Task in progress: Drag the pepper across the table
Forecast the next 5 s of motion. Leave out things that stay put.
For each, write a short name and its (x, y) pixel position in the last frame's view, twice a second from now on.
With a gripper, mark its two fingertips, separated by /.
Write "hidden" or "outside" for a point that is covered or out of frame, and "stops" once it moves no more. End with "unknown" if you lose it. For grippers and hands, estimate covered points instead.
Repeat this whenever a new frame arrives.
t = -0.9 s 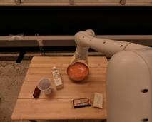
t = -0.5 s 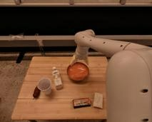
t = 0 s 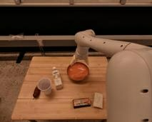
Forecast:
robot's right gripper: (71, 65)/(86, 65) (71, 65)/(86, 65) (71, 65)/(86, 65) (71, 65)/(86, 65) (60, 66)/(76, 64) (43, 67)/(59, 62) (31, 75)/(48, 69) (28, 81)/(45, 74) (22, 87)/(39, 79) (26, 86)/(42, 80) (29, 87)/(45, 81)

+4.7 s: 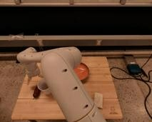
dark red pepper: (37, 92) (38, 92) (40, 93) (40, 91) (37, 86) (33, 79) hidden hidden hidden (34, 66) (34, 66)
robot's right gripper: (28, 86)/(44, 80) (30, 88)/(46, 82) (35, 88)/(43, 85) (38, 87)/(40, 86) (35, 83)/(37, 82) (29, 75)/(32, 74) (27, 70)/(34, 68) (24, 66)/(38, 62) (27, 61)/(41, 58) (29, 60)/(43, 57) (28, 60)/(43, 57)

